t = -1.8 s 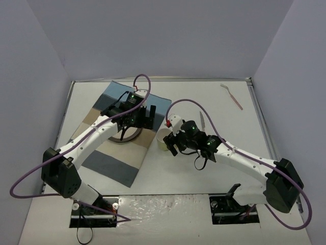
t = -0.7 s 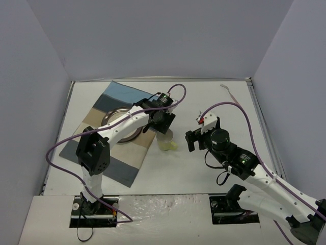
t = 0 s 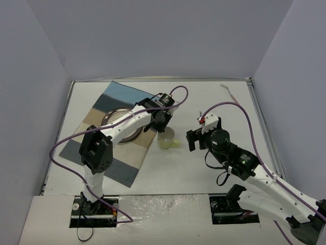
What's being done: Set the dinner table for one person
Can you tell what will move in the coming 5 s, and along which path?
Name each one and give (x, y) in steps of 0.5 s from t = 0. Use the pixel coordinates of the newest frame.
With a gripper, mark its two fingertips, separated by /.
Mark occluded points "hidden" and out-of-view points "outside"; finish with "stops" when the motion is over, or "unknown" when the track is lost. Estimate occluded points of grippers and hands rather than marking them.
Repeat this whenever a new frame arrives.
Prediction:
pale green mug: (168, 138) (155, 112) (128, 89) (116, 83) (115, 85) stops
robot's left gripper: (161, 131)/(161, 131) (143, 104)/(143, 104) (106, 79)/(106, 79) (108, 85)/(108, 85) (109, 84)/(109, 84) (105, 84)/(105, 84) (105, 84)/(107, 84) (100, 85)/(110, 81) (85, 70)/(102, 64) (82, 112)/(100, 106) (84, 130)/(103, 124)
robot's right gripper: (187, 136)/(204, 128) (192, 133)/(210, 126) (186, 136)/(202, 129) (179, 139)/(195, 132) (177, 138)/(193, 131) (177, 138)/(193, 131) (177, 138)/(192, 132) (177, 138)/(193, 131) (195, 125)/(211, 127) (196, 129)/(208, 130) (200, 132)/(206, 132)

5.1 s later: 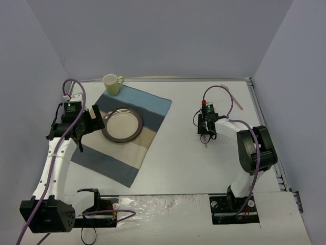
pink-handled knife: (203, 130) (197, 109) (163, 95) (150, 102) (148, 102) (148, 102) (150, 104) stops
robot's left gripper: (84, 130)/(102, 124) (82, 125)/(100, 120) (78, 123)/(96, 118) (75, 126)/(94, 120) (76, 127)/(95, 121) (77, 127)/(96, 122) (78, 127)/(96, 122) (78, 127)/(96, 122) (79, 127)/(98, 122) stops
robot's right gripper: (200, 132)/(204, 133) (198, 124)/(198, 124) (167, 100)/(167, 99) (155, 102)/(155, 101) (152, 103)/(152, 102) (152, 102)/(152, 101) (152, 104)/(153, 104) (152, 107)/(154, 101) (193, 82)/(203, 74) (226, 92)/(239, 88) (230, 99)/(237, 97)

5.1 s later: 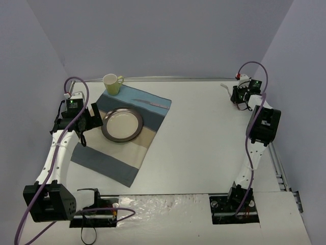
pink-handled fork: (231, 96) (213, 103) (178, 127) (178, 141) (179, 141) (179, 141) (178, 142) (159, 142) (116, 144) (109, 155) (112, 159)
robot's left gripper: (81, 128)/(99, 122) (81, 127)/(99, 121) (83, 126)/(101, 121) (83, 126)/(102, 120) (85, 126)/(103, 121) (86, 126)/(104, 121) (87, 126)/(105, 121) (84, 128)/(103, 123) (55, 124)/(78, 116) (49, 131)/(73, 122) (50, 132)/(74, 123)
robot's right gripper: (231, 99)/(232, 98) (216, 101)/(216, 101) (177, 128)/(177, 128) (178, 145)/(178, 145) (182, 141)/(188, 141) (179, 141)/(188, 138) (176, 149)/(183, 146) (171, 146)/(172, 145) (120, 147)/(121, 147) (113, 159)/(114, 159) (115, 163)/(116, 162)

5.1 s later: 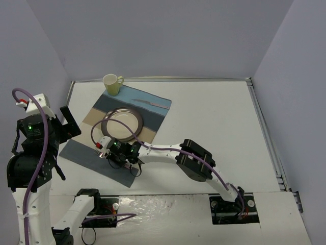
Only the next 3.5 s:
robot's left gripper: (50, 132)/(74, 123) (50, 132)/(74, 123) (54, 132)/(78, 125) (56, 140)/(80, 133) (48, 147)/(72, 137) stops
robot's right gripper: (115, 163)/(116, 163) (115, 167)/(120, 158) (155, 122)/(170, 113) (206, 117)/(227, 117) (243, 115)/(267, 121) (250, 117)/(274, 124) stops

